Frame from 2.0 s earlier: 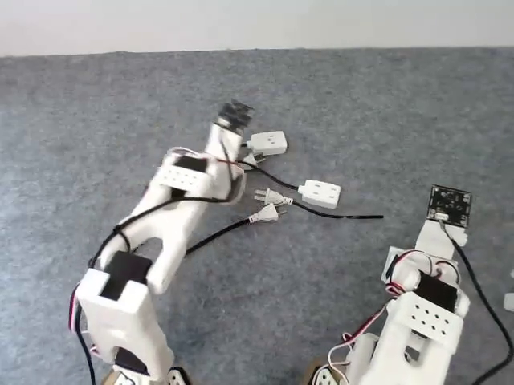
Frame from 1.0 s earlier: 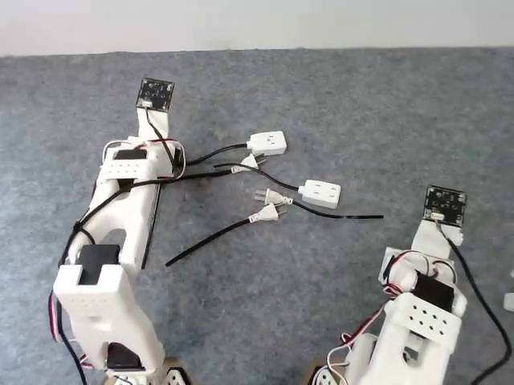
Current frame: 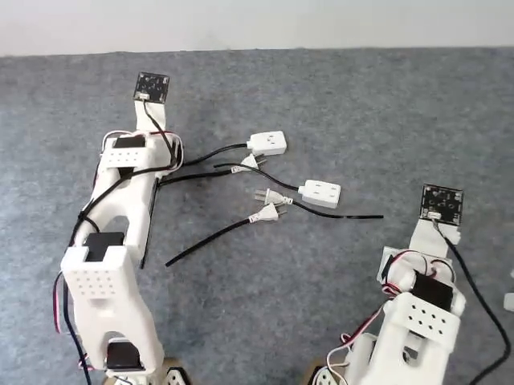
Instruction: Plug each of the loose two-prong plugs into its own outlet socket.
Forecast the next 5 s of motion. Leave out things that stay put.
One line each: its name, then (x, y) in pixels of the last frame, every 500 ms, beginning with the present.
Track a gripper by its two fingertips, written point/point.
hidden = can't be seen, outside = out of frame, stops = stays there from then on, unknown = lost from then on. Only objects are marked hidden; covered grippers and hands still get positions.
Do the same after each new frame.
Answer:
white outlet socket: (168, 158) (168, 158) (168, 158) (168, 158) (168, 159) (169, 159) (169, 174) (198, 216) (227, 258) (234, 261) (237, 264)
left gripper: (145, 152)/(176, 156) (149, 152)/(183, 157) (150, 152)/(186, 157) (151, 151)/(186, 156) (153, 154)/(185, 158) (156, 158)/(183, 163) (157, 177)/(182, 180) (186, 217)/(211, 220) (215, 257)/(240, 261) (222, 259)/(247, 264) (225, 262)/(251, 266)

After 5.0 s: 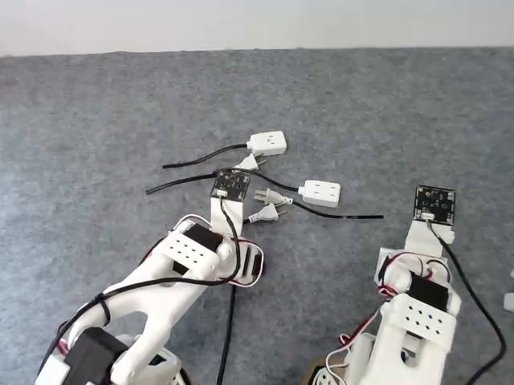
white outlet socket: (237, 264) (238, 257) (238, 250) (249, 244) (261, 241) stops
left gripper: (225, 262)/(251, 266) (226, 259)/(252, 262) (226, 256)/(253, 258) (237, 250)/(263, 251) (247, 246)/(279, 246) (246, 245)/(286, 245) (217, 241)/(258, 237) (145, 231)/(190, 217) (128, 230)/(166, 213) (112, 229)/(142, 210) (112, 230)/(143, 211)
right gripper: (396, 269)/(410, 272) (396, 269)/(410, 272) (396, 269)/(410, 272) (394, 268)/(408, 271) (392, 268)/(406, 270) (391, 268)/(405, 270) (384, 264)/(398, 265) (365, 255)/(381, 253) (328, 230)/(338, 222) (290, 205)/(296, 191) (275, 215)/(275, 194)

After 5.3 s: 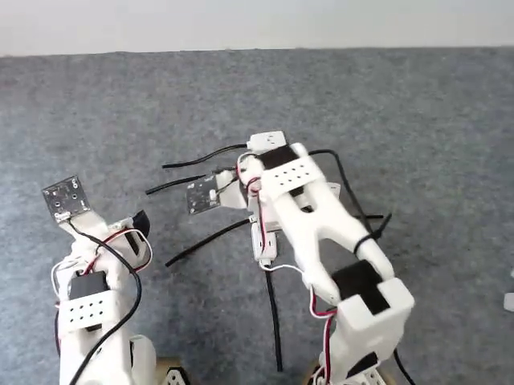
white outlet socket: (263, 241) (263, 241) (264, 245) (265, 250) (266, 253) stops
left gripper: (112, 230)/(143, 211) (112, 230)/(143, 211) (112, 230)/(143, 211) (112, 230)/(143, 211) (112, 230)/(143, 211) (112, 230)/(143, 211) (112, 230)/(143, 211) (112, 230)/(143, 211) (112, 230)/(143, 211) (117, 232)/(148, 217) (129, 237)/(159, 230)
right gripper: (268, 221)/(265, 197) (263, 226)/(259, 200) (264, 227)/(259, 203) (265, 230)/(261, 205) (264, 232)/(260, 208) (266, 233)/(263, 212) (266, 233)/(263, 215) (265, 221)/(265, 207) (263, 180)/(278, 174) (259, 198)/(274, 193) (251, 230)/(266, 222)

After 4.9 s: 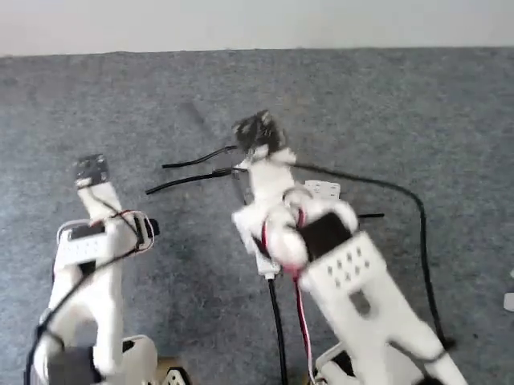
white two-prong plug: hidden hidden hidden (252, 242) (273, 222) (269, 229) (267, 232) (267, 231) (267, 233) (267, 236) (265, 238)
left gripper: (124, 235)/(155, 225) (149, 245)/(173, 251) (173, 255)/(191, 277) (157, 225)/(181, 233) (97, 221)/(113, 213) (95, 223)/(112, 217) (97, 229)/(116, 224) (103, 237)/(124, 232) (104, 238)/(126, 234) (104, 239)/(127, 235) (105, 242)/(128, 239)
right gripper: (251, 227)/(267, 220) (249, 241)/(263, 232) (247, 254)/(259, 244) (246, 248)/(259, 237) (264, 225)/(282, 221) (261, 232)/(278, 226) (259, 235)/(276, 228) (258, 234)/(275, 227) (258, 236)/(275, 229) (259, 239)/(275, 232) (256, 242)/(273, 233)

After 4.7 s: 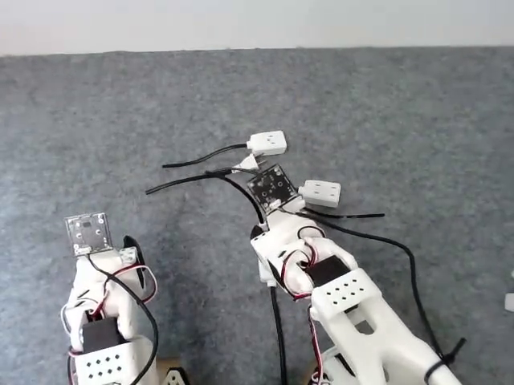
white outlet socket: (269, 262) (268, 264) (266, 266) (265, 267) (266, 265) (266, 265) (267, 269) (270, 274) stops
white two-prong plug: (267, 237) (263, 238) (259, 240) (257, 240) (264, 235) (267, 233) (268, 238) (272, 252) hidden hidden hidden
left gripper: (104, 239)/(127, 236) (106, 244)/(129, 241) (107, 249)/(132, 247) (108, 253)/(134, 251) (108, 253)/(134, 251) (104, 252)/(129, 249) (101, 250)/(127, 243) (104, 249)/(129, 241) (106, 249)/(131, 241) (106, 249)/(133, 241) (109, 246)/(139, 240)
right gripper: (259, 241)/(275, 233) (255, 242)/(271, 234) (251, 244)/(267, 235) (249, 244)/(266, 236) (256, 238)/(273, 231) (259, 236)/(275, 229) (260, 240)/(277, 234) (264, 254)/(280, 248) (266, 264)/(281, 257) (265, 267)/(280, 260) (265, 262)/(282, 257)

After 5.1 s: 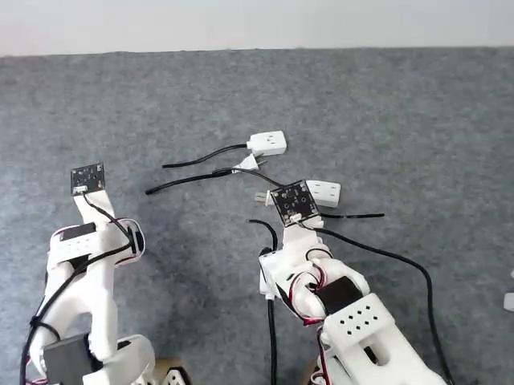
white outlet socket: (271, 276) hidden hidden (282, 266) hidden hidden hidden hidden (509, 252) stops
left gripper: (109, 246)/(139, 240) (109, 246)/(139, 240) (109, 246)/(139, 240) (109, 246)/(139, 240) (109, 246)/(139, 240) (109, 246)/(139, 240) (109, 246)/(139, 240) (109, 246)/(139, 240) (112, 242)/(142, 238) (130, 222)/(162, 226) (176, 197)/(202, 210)
right gripper: (265, 262)/(282, 257) (255, 271)/(280, 263) (257, 275)/(281, 269) (268, 267)/(292, 264) (364, 254)/(386, 260) (450, 245)/(466, 257) (490, 241)/(496, 255) (509, 230)/(512, 245) (497, 209)/(512, 225) (476, 209)/(506, 228) (437, 241)/(465, 255)

